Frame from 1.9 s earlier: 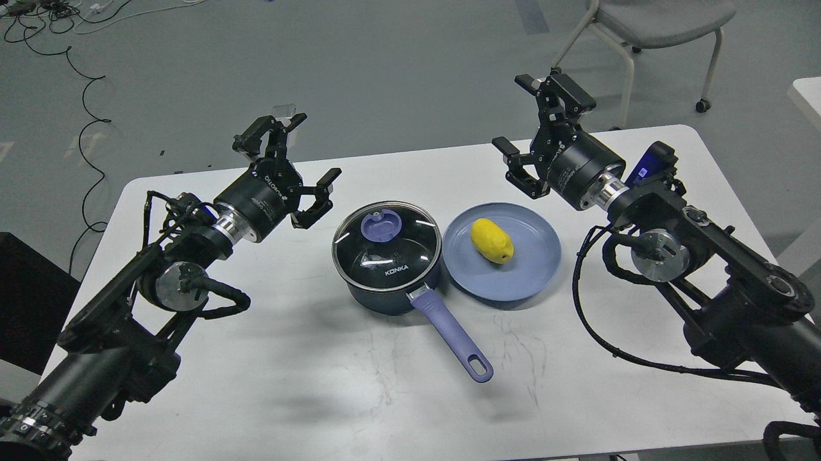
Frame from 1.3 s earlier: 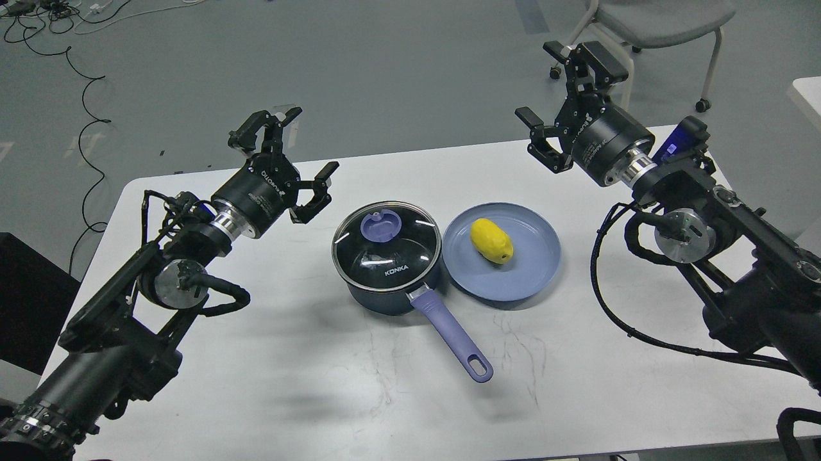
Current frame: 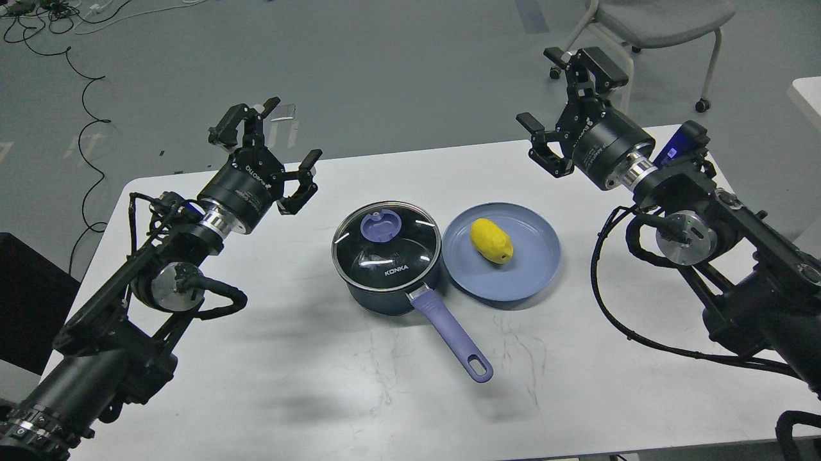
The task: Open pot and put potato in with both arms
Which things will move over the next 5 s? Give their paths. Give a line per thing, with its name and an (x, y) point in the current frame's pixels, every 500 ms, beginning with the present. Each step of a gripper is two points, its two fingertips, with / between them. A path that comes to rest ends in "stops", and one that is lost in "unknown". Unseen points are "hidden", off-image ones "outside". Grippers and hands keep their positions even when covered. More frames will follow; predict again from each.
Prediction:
robot's left gripper: (275, 97)/(316, 144) (262, 90)/(308, 134) (278, 87)/(310, 135) (318, 75)/(303, 97) (432, 216)/(398, 176) (426, 239)/(395, 198) (420, 238)/(388, 199) (413, 247)/(382, 209) (410, 249)/(379, 211) (400, 250)/(369, 215) (400, 241)/(373, 212)
robot's right gripper: (545, 49)/(517, 110) (548, 47)/(518, 107) (557, 49)/(525, 108) (612, 62)/(576, 118) (626, 63)/(588, 117) (627, 64)/(588, 119) (626, 64)/(588, 118) (626, 64)/(587, 118) (626, 66)/(588, 120) stops

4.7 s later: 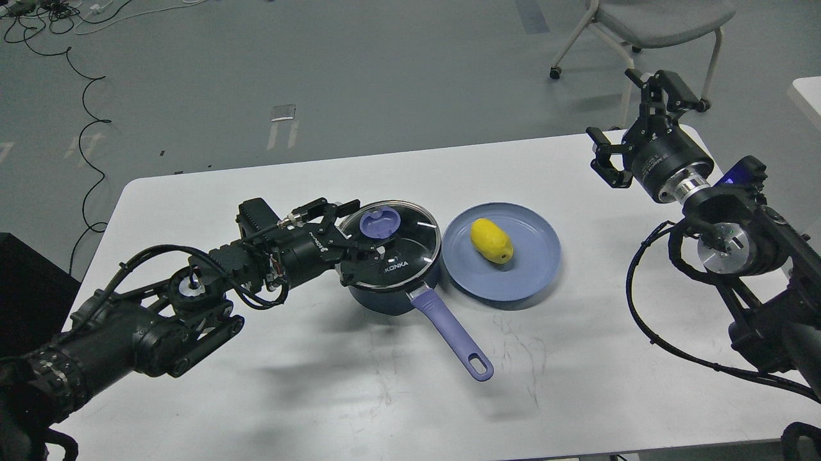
glass lid with blue knob: (386, 242) (386, 242) (387, 241) (388, 236) (348, 200) (268, 241) (251, 276) (244, 285) stops
robot's left gripper: (398, 244)/(368, 212) (402, 241)/(375, 212) (406, 237)/(388, 218) (409, 233)/(391, 213) (360, 188)/(341, 169) (285, 232)/(265, 217) (270, 261)/(248, 249) (263, 273)/(236, 262) (264, 278)/(226, 264) (238, 199)/(201, 203) (211, 36)/(219, 87)
robot's right gripper: (627, 69)/(589, 123) (628, 74)/(591, 127) (631, 82)/(595, 134) (631, 83)/(595, 135) (627, 83)/(592, 135) (625, 84)/(590, 136) (625, 84)/(590, 136) (626, 83)/(592, 136) (628, 83)/(594, 135) (606, 82)/(579, 136) (527, 154)/(559, 177)

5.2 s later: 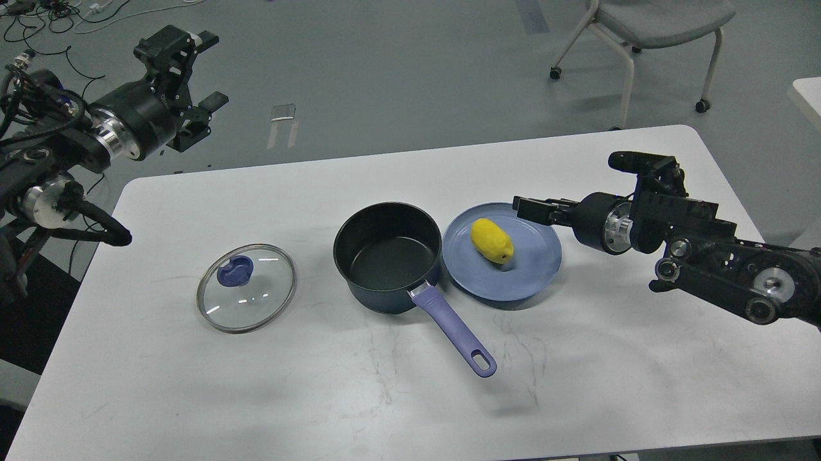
yellow potato: (491, 241) (491, 241) (491, 241) (491, 241) (487, 231) (447, 182) (396, 214) (374, 245) (386, 268) (398, 272) (388, 270)
robot's left gripper: (211, 33)/(223, 89) (205, 35)/(227, 93) (188, 43)/(214, 100) (176, 48)/(204, 104) (175, 59)/(201, 113) (177, 61)/(203, 115) (169, 59)/(195, 114) (169, 64)/(195, 118) (131, 61)/(160, 115) (126, 73)/(157, 125) (248, 86)/(274, 135)
robot's right gripper: (513, 200)/(554, 204) (484, 234)/(528, 225) (466, 241)/(510, 230) (468, 245)/(502, 236) (473, 248)/(497, 241) (442, 163)/(467, 153) (367, 234)/(391, 220) (360, 248)/(405, 229) (352, 112)/(395, 137) (500, 20)/(486, 85) (545, 35)/(520, 97)

